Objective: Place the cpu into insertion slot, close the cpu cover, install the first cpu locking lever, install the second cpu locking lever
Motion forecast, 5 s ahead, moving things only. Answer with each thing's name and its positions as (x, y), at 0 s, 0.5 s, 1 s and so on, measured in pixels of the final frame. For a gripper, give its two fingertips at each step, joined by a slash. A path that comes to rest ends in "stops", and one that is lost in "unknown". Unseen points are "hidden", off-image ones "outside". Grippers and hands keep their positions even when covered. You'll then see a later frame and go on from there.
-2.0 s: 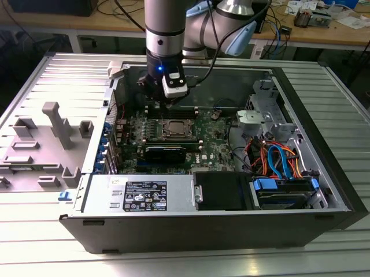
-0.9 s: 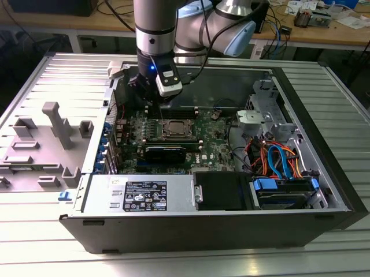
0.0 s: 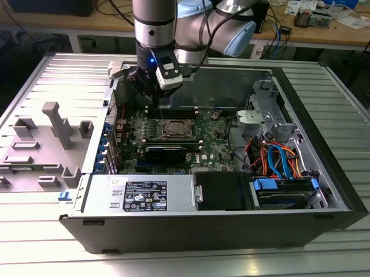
metal CPU locking lever: (161, 113) (161, 113) (161, 113) (161, 113) (161, 113) (161, 113) (161, 113) (161, 113) (162, 113) (165, 113) (172, 114)
gripper: (156, 107)/(156, 107) (156, 107)/(156, 107) (156, 106)/(156, 106) (155, 106)/(155, 106) (155, 104)/(154, 104) (155, 103)/(155, 103) (155, 103)/(155, 103) (156, 103)/(156, 103) (157, 103)/(157, 103) (160, 103)/(160, 103) (163, 103)/(163, 103)

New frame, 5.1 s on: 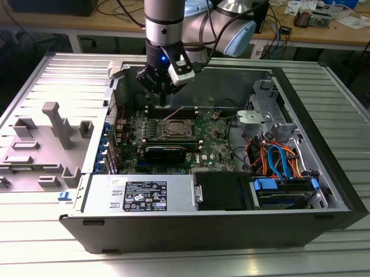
gripper: (163, 103)/(163, 103) (164, 105)/(164, 105) (164, 106)/(164, 106) (165, 107)/(165, 107) (167, 109)/(167, 109) (168, 110)/(167, 110) (168, 112)/(168, 112) (168, 114)/(168, 114) stops

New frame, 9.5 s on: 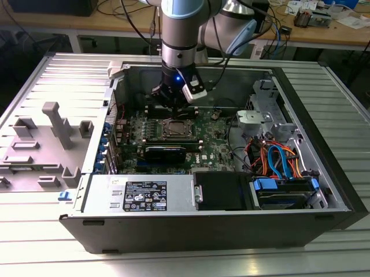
gripper: (174, 116)/(174, 116) (176, 117)/(176, 117) (177, 117)/(177, 117) (178, 117)/(178, 117) (179, 117)/(179, 117) (181, 117)/(181, 117) stops

